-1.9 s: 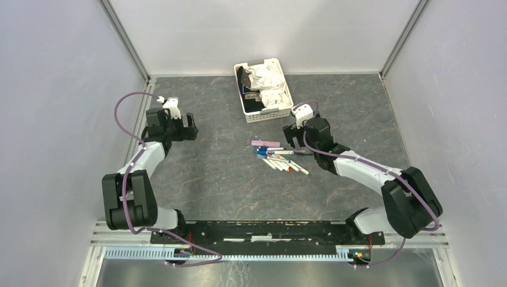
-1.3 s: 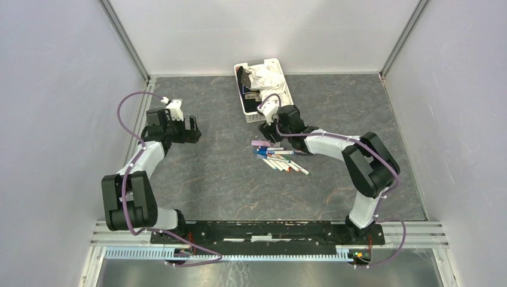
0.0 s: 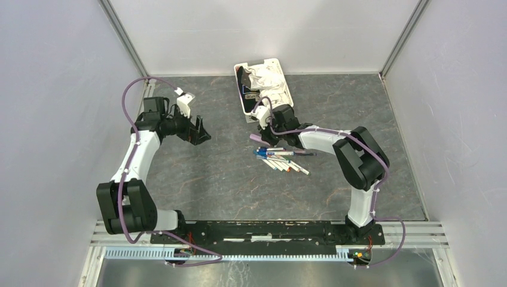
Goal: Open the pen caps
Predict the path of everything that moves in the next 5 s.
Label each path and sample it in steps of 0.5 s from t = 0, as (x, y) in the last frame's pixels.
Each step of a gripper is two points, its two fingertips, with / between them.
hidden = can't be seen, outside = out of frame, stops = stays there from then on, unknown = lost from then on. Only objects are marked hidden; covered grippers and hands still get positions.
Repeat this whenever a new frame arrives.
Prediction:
pink highlighter: (263, 141) (262, 141) (262, 141) (252, 136) (241, 147) (239, 151) (239, 154) hidden (274, 163) (299, 157) (328, 152)
pink highlighter cap: (254, 137) (254, 137) (254, 137) (244, 131) (234, 141) (232, 147) hidden hidden hidden hidden hidden
robot's left gripper: (196, 128)/(210, 137) (199, 132)/(210, 144) (202, 132)/(212, 145) (211, 128)/(219, 149) (228, 134)/(224, 157) (230, 142)/(227, 149) (230, 146)/(229, 149) (231, 148)/(230, 151) (215, 142)/(214, 145) (215, 148)/(215, 151) (220, 149)/(221, 153)
robot's right gripper: (262, 138)/(262, 138) (262, 142)/(266, 135) (264, 144)/(266, 141) (255, 140)/(257, 137) (240, 146)/(241, 143) (236, 151)/(237, 149) (234, 157)/(235, 152) (232, 159)/(233, 156) (259, 167)/(261, 164) (290, 153)/(293, 151) (328, 148)/(332, 147)

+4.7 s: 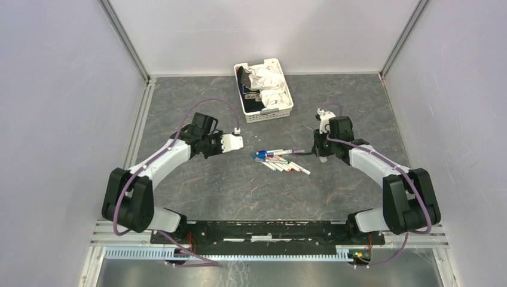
pink highlighter: (322, 151) (333, 153) (333, 155) (333, 155) (333, 155) (333, 155) (333, 155) hidden hidden hidden hidden
white marker with green tip: (298, 166) (298, 166) (298, 166) (298, 166) (298, 166) (299, 166) (297, 166) (285, 163) (258, 171) (252, 169) (250, 172)
green cap: (288, 160) (288, 160) (288, 160) (288, 160) (288, 160) (289, 159) (288, 158) (275, 156) (247, 165) hidden hidden
robot's left gripper: (219, 147)/(219, 151) (221, 153)/(222, 156) (222, 149)/(227, 163) (224, 126)/(233, 145) (221, 130)/(231, 148) (221, 131)/(230, 149) (224, 135)/(232, 153) (232, 140)/(235, 161) (241, 153)/(238, 173) (241, 162)/(237, 177) (238, 169)/(237, 171)
robot's right gripper: (313, 150)/(318, 149) (329, 150)/(334, 149) (326, 149)/(337, 147) (294, 137)/(304, 131) (294, 163)/(299, 159) (299, 165)/(302, 163) (299, 167)/(299, 167) (286, 162)/(286, 162) (258, 170)/(258, 170) (250, 167)/(250, 167) (248, 171)/(248, 170)

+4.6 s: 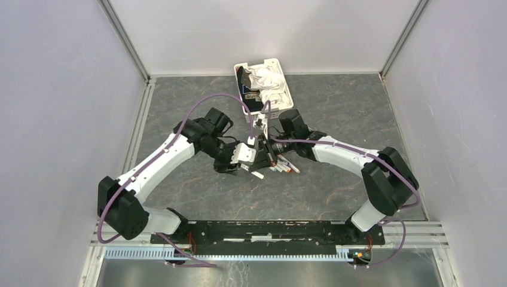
white marker with green tip: (251, 170) (250, 173) (250, 174) (250, 172) (272, 166) (300, 159) (321, 154) (321, 155) hidden hidden hidden
robot's left gripper: (240, 164)/(237, 174) (238, 170)/(238, 172) (238, 170)/(238, 172) (236, 168)/(236, 170) (213, 146)/(213, 148) (228, 151)/(228, 153) (228, 154)/(228, 157) (227, 151)/(229, 164) (225, 116)/(234, 133) (215, 117)/(228, 133) (216, 120)/(228, 135)
robot's right gripper: (250, 169)/(250, 169) (244, 169)/(245, 166) (243, 175)/(243, 172) (244, 174)/(244, 174) (269, 175)/(269, 175) (307, 150)/(307, 150) (321, 150)/(321, 150) (318, 151)/(324, 151) (302, 151)/(309, 148) (288, 160)/(292, 158) (288, 163)/(291, 161)

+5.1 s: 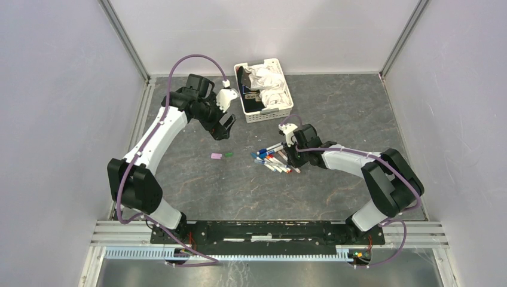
white marker with peach tip: (290, 163) (273, 157) (259, 159) (254, 163) (257, 164) (274, 161) (291, 157) (308, 155) (324, 155) stops
peach cap: (281, 154) (264, 150) (252, 151) hidden hidden hidden hidden hidden hidden (234, 154) (234, 154)
robot's left gripper: (216, 121)/(229, 136) (227, 133)/(232, 151) (238, 145)/(232, 167) (241, 159)/(236, 168) (239, 161)/(238, 163) (238, 160)/(237, 162) (222, 147)/(221, 149) (233, 151)/(232, 153) (233, 150)/(233, 156) (232, 134)/(235, 151) (221, 109)/(230, 128)
robot's right gripper: (289, 162)/(290, 161) (280, 150)/(280, 150) (255, 166)/(255, 166) (248, 163)/(248, 163) (240, 165)/(242, 163) (241, 166)/(241, 166) (266, 178)/(266, 178) (308, 145)/(308, 145) (324, 147)/(324, 147) (327, 149)/(330, 149) (320, 143)/(332, 142)

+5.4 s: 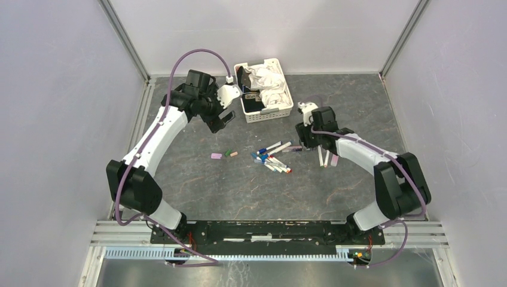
dark purple pen: (299, 150) (299, 151) (297, 155) (299, 161) (288, 165) (270, 173) (260, 175) (257, 174) (258, 172) (270, 177) (302, 161)
clear pen cap: (288, 151) (288, 151) (288, 151) (290, 151) (278, 156) (258, 164) hidden hidden hidden hidden hidden
robot's left gripper: (213, 107)/(224, 126) (212, 110)/(224, 129) (213, 112)/(224, 130) (215, 113)/(226, 132) (227, 130)/(230, 151) (246, 153)/(239, 175) (249, 163)/(243, 179) (245, 169)/(244, 172) (244, 168)/(243, 171) (226, 147)/(225, 150) (231, 153)/(230, 155)
robot's right gripper: (301, 142)/(311, 137) (296, 152)/(304, 147) (296, 161)/(303, 156) (300, 162)/(300, 162) (290, 166)/(290, 166) (269, 175)/(269, 175) (258, 172)/(258, 172) (254, 175)/(255, 173) (245, 174)/(245, 174) (261, 177)/(261, 177) (289, 155)/(289, 155)

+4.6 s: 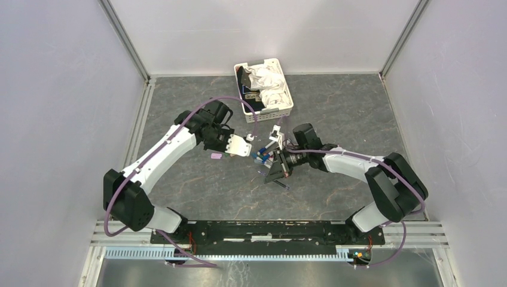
dark purple pen: (276, 180) (311, 159) (331, 153) (332, 154) stops
robot's left gripper: (221, 143)/(221, 146) (232, 164)/(231, 166) (232, 161)/(232, 168) (238, 137)/(239, 153) (236, 116)/(241, 134) (234, 118)/(239, 136) (231, 112)/(237, 132) (217, 103)/(228, 124) (219, 109)/(230, 129) (220, 111)/(230, 131) (221, 114)/(230, 135)
robot's right gripper: (265, 180)/(265, 180) (313, 143)/(313, 143) (330, 148)/(330, 148) (333, 147)/(333, 147) (331, 147)/(334, 148) (334, 152)/(336, 152) (316, 148)/(322, 148) (277, 142)/(285, 134) (276, 152)/(278, 141) (277, 153)/(277, 150) (274, 153)/(274, 153)

